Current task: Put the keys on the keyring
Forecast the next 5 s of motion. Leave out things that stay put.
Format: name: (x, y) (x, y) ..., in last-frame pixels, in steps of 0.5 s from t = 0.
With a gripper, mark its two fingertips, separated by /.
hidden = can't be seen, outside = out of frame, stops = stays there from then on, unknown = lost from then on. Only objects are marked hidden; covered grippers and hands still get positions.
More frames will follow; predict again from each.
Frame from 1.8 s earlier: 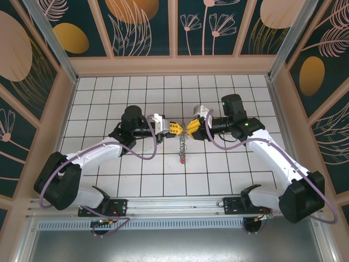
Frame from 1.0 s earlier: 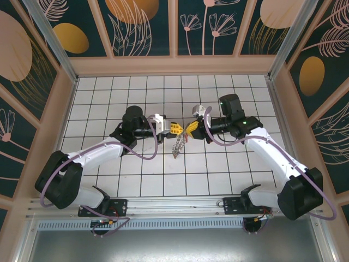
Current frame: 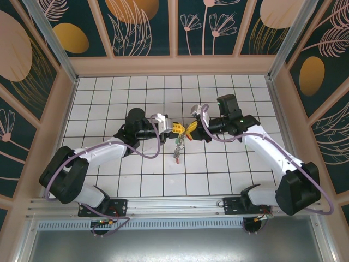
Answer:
metal keyring with tagged keys: (180, 142) (190, 142) (188, 142) (189, 142) (188, 141) (187, 142) (187, 142) (190, 143) stops
robot's right gripper: (186, 134)/(186, 132) (192, 131)/(193, 126) (191, 134)/(191, 129) (192, 133)/(192, 133) (192, 132)/(192, 132) (192, 133)/(192, 133) (192, 133)/(192, 132) (191, 131)/(191, 131) (196, 130)/(197, 125) (198, 130)/(200, 123) (196, 132)/(197, 127)

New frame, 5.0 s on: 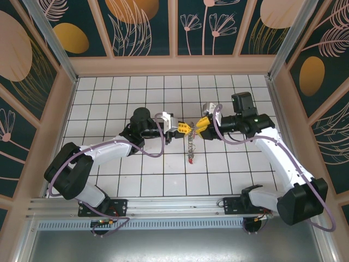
robot's right gripper: (196, 132)/(197, 126) (194, 132)/(194, 132) (193, 136)/(193, 136) (195, 134)/(196, 131) (198, 129)/(199, 122) (194, 131)/(195, 126) (196, 130)/(196, 130) (197, 131)/(197, 131) stops

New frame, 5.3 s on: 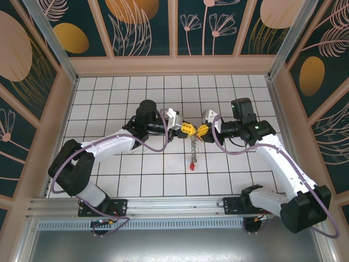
robot's right gripper: (197, 135)/(197, 133) (196, 135)/(196, 134) (197, 133)/(197, 133) (197, 133)/(197, 133) (197, 133)/(197, 133) (197, 132)/(197, 131) (200, 134)/(201, 130) (203, 134)/(205, 128) (202, 132)/(203, 126) stops

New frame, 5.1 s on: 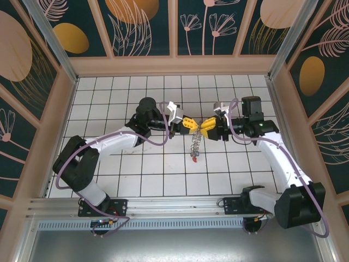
robot's left gripper: (197, 127)/(197, 127) (197, 126)/(197, 126) (198, 124)/(197, 124) (199, 123)/(199, 123) (199, 124)/(199, 124) (200, 124)/(200, 125) (199, 124)/(199, 125) (201, 119)/(200, 124) (196, 128)/(195, 132) stops
robot's right gripper: (201, 131)/(202, 127) (200, 131)/(200, 128) (198, 130)/(198, 130) (197, 131)/(198, 128) (205, 129)/(207, 123) (203, 129)/(204, 122) (200, 126)/(200, 126) (199, 130)/(199, 130) (199, 131)/(199, 131) stops

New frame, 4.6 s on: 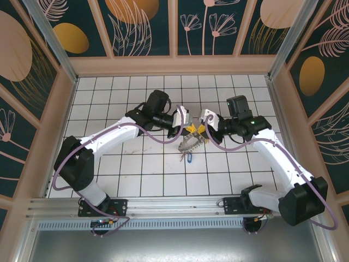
robot's right gripper: (198, 132)/(198, 132) (196, 132)/(196, 132) (200, 136)/(201, 129) (198, 139)/(200, 133) (195, 139)/(196, 134) (199, 136)/(199, 136) (199, 141)/(200, 137) (206, 129)/(209, 122) (199, 128)/(201, 123) (197, 129)/(199, 125) (197, 129)/(197, 129)

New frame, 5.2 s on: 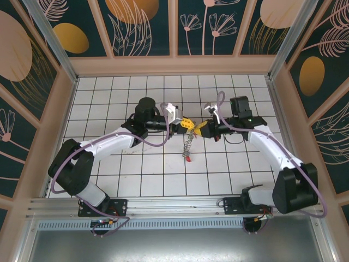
robot's right gripper: (195, 131)/(195, 131) (196, 130)/(196, 128) (204, 128)/(206, 121) (199, 131)/(201, 124) (198, 130)/(198, 130) (198, 131)/(198, 131) (196, 134)/(196, 134) (198, 133)/(199, 128) (200, 133)/(201, 127) (196, 130)/(196, 130) (195, 130)/(196, 129)

